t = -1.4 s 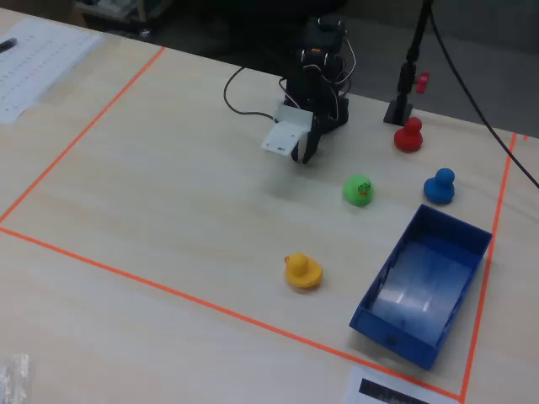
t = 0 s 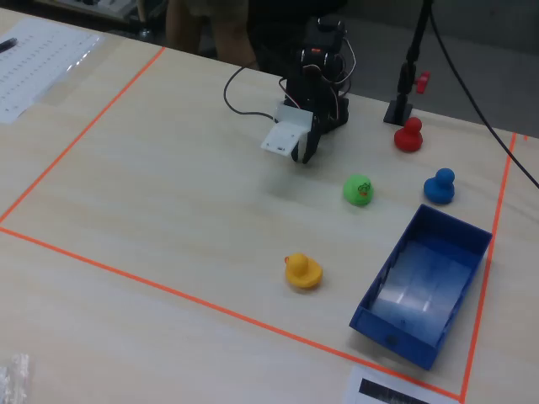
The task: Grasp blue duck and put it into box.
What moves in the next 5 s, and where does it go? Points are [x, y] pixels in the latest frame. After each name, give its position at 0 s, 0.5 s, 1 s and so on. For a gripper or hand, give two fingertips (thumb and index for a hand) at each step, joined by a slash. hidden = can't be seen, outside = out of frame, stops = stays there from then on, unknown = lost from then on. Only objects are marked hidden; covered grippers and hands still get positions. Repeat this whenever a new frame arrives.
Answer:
blue rubber duck: [440, 187] [440, 187] [440, 187] [440, 187] [440, 187] [440, 187] [440, 187] [437, 186] [416, 172] [416, 211] [425, 265]
gripper: [297, 162]/[300, 163] [298, 162]/[298, 162] [297, 150]/[308, 154] [375, 127]/[404, 132] [428, 134]/[459, 136] [435, 158]/[468, 159] [427, 174]/[460, 176] [428, 180]/[439, 181] [415, 165]/[421, 166] [415, 203]/[420, 204] [431, 245]/[438, 246]

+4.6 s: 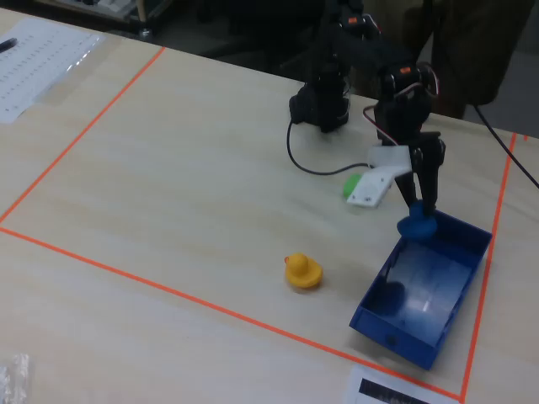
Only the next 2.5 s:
blue rubber duck: [417, 222] [427, 275] [421, 255] stops
bystander's hand: outside [510, 29]/[512, 44] [482, 15]/[488, 26] [473, 11]/[480, 19] [469, 12]/[473, 20] [468, 13]/[472, 21]
gripper: [418, 214]/[422, 215] [430, 248]/[447, 252] [376, 198]/[381, 199] [296, 158]/[296, 158] [293, 161]/[293, 161] [296, 162]/[303, 165]

